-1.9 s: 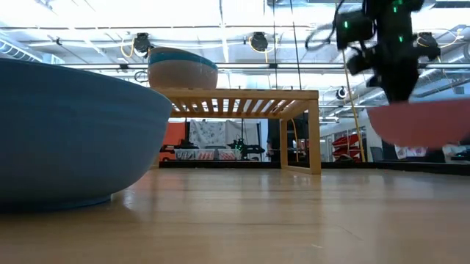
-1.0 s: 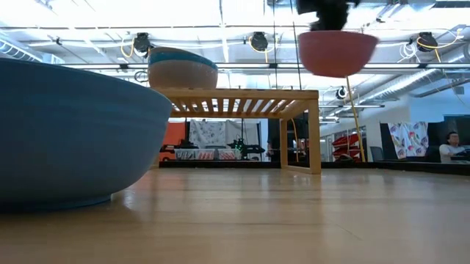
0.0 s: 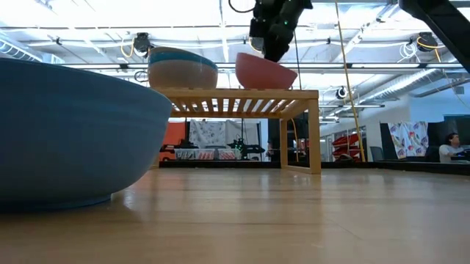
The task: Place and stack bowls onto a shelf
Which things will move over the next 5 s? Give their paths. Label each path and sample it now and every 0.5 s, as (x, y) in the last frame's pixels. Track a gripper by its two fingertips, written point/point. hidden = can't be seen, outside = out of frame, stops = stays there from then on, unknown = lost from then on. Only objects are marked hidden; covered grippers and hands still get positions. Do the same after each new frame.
pink bowl: (265, 73) (261, 73) (257, 74) stops
blue bowl: (56, 132) (56, 132) (56, 132) (56, 132) (56, 132) (56, 132) (56, 132) (56, 132) (56, 132) (62, 131) (68, 130)
robot's left gripper: outside outside outside (132, 1)/outside outside (128, 31)/(130, 22) (109, 60)/(112, 52) (70, 99)/(71, 94) (64, 109)/(65, 105) (55, 133)/(55, 131) (62, 139)/(62, 138)
robot's right gripper: (265, 72)/(265, 72) (262, 81)/(262, 82) (252, 75)/(251, 74) (279, 29)/(277, 28) outside outside outside stops

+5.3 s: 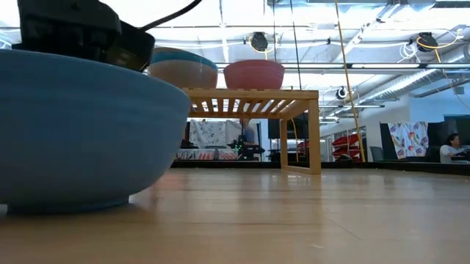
blue bowl: (72, 130) (119, 83) (166, 37) (207, 0) (227, 16) (242, 41) (248, 49) (250, 45) (251, 45) (250, 47) (250, 42)
robot's left gripper: (71, 155)/(71, 155) (113, 68)/(113, 68) outside outside (211, 18)/(211, 18) (233, 52)/(233, 52) (235, 56)/(236, 55) (240, 52)/(241, 51) (237, 47)/(238, 46) (241, 46)/(242, 45) (241, 45)/(242, 45)

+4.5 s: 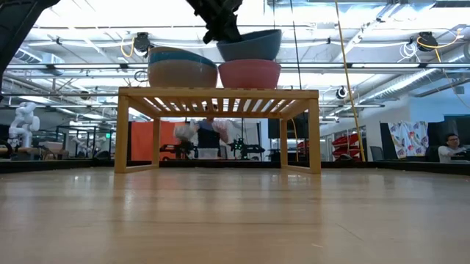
blue bowl: (250, 47) (250, 42) (249, 46) (249, 56) (249, 65) stops
robot's left gripper: (241, 46)/(242, 45) (241, 45)/(242, 45) (240, 46)/(242, 44) (235, 30)/(238, 27) outside outside outside outside outside outside outside
robot's right gripper: outside outside outside outside (296, 6)/(293, 6) (328, 16)/(323, 19) outside outside outside outside outside

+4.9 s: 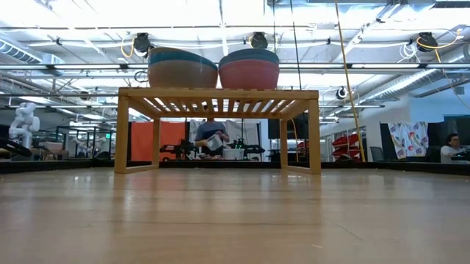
cream bowl: hidden hidden (45, 11) (119, 13) (192, 16) (233, 37) (242, 61) (244, 56) (244, 47) stops
robot's left gripper: outside outside (22, 25)/(22, 25) outside (203, 13)/(203, 13) (223, 34)/(223, 34) (231, 64)/(232, 63) (235, 55)/(237, 54) (233, 41)/(235, 40) (236, 41)/(237, 40) (237, 39)/(239, 37)

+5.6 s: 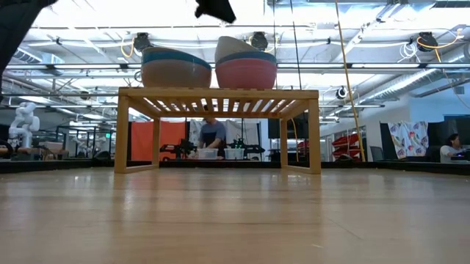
cream bowl: (242, 57) (242, 57) (242, 57) (246, 61) (251, 63) stops
robot's left gripper: (232, 22)/(234, 20) outside outside stops
robot's right gripper: outside outside (222, 8)/(221, 9) (214, 36)/(214, 37) (223, 54)/(223, 56) (238, 22)/(238, 24) (251, 39)/(252, 41) (252, 60)/(253, 61) (254, 36)/(254, 38) (249, 36)/(249, 38) (241, 56)/(241, 57)

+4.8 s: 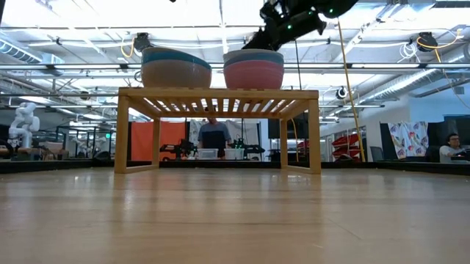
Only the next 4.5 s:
robot's right gripper: (244, 46)/(244, 48) (241, 57)/(241, 59) outside/(291, 1) (387, 3)/(382, 8) outside outside outside outside outside outside

